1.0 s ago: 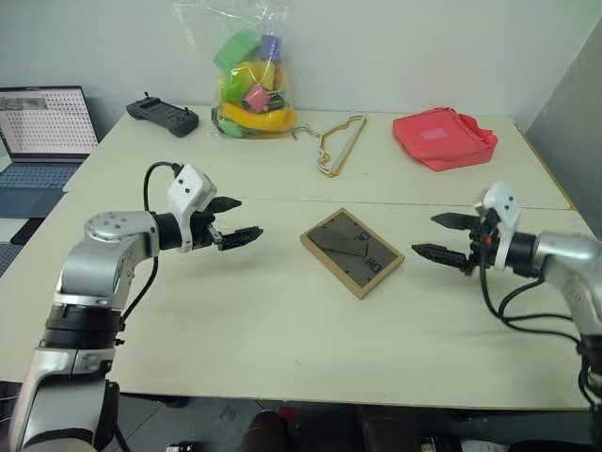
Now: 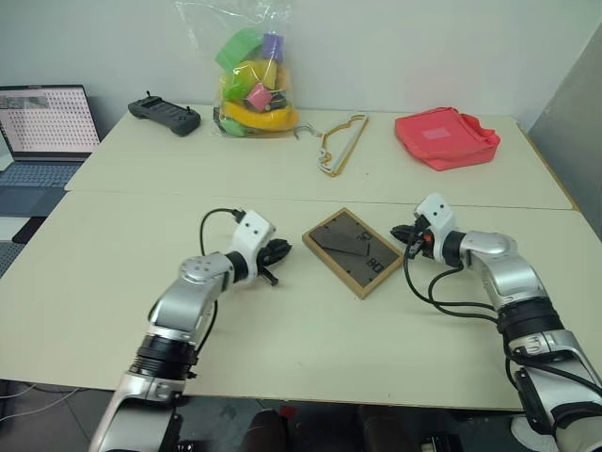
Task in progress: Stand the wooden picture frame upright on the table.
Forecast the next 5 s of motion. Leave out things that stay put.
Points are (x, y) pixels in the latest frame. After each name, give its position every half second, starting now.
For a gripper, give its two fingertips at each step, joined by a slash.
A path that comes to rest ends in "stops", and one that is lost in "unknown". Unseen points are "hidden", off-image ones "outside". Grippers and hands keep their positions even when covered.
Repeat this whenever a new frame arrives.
wooden picture frame: (353, 252) (346, 268) (342, 289) (342, 289) (335, 292) (318, 293) (317, 268) (320, 214) (320, 221) (314, 233) (323, 255)
left gripper: (292, 247)/(286, 242) (307, 261)/(303, 258) (305, 286)/(300, 283) (300, 294)/(292, 299) (319, 313)/(312, 320) (329, 305)/(323, 311) (322, 286)/(318, 291) (324, 236)/(320, 241) (323, 239)/(319, 244) (316, 245)/(312, 250) (322, 265)/(318, 270)
right gripper: (390, 232)/(394, 228) (375, 260)/(379, 257) (376, 278)/(380, 275) (385, 277)/(388, 274) (369, 282)/(373, 279) (351, 286)/(355, 283) (351, 262)/(357, 255) (336, 191)/(349, 173) (345, 211)/(360, 182) (380, 230)/(397, 190) (377, 242)/(387, 203)

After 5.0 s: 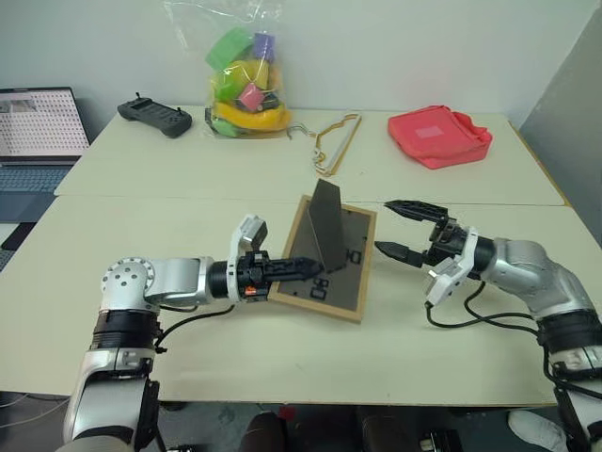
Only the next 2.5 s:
wooden picture frame: (325, 257) (333, 250) (337, 246) (343, 232) (350, 218) (355, 207)
left gripper: (324, 267)/(319, 272) (332, 262)/(326, 266) (327, 247)/(319, 257) (320, 247)/(305, 245) (313, 248)/(291, 233) (300, 243)/(275, 218)
right gripper: (374, 243)/(384, 204) (349, 245)/(350, 219) (354, 231)/(354, 223) (352, 238)/(357, 227) (350, 246)/(360, 231) (368, 266)/(382, 245)

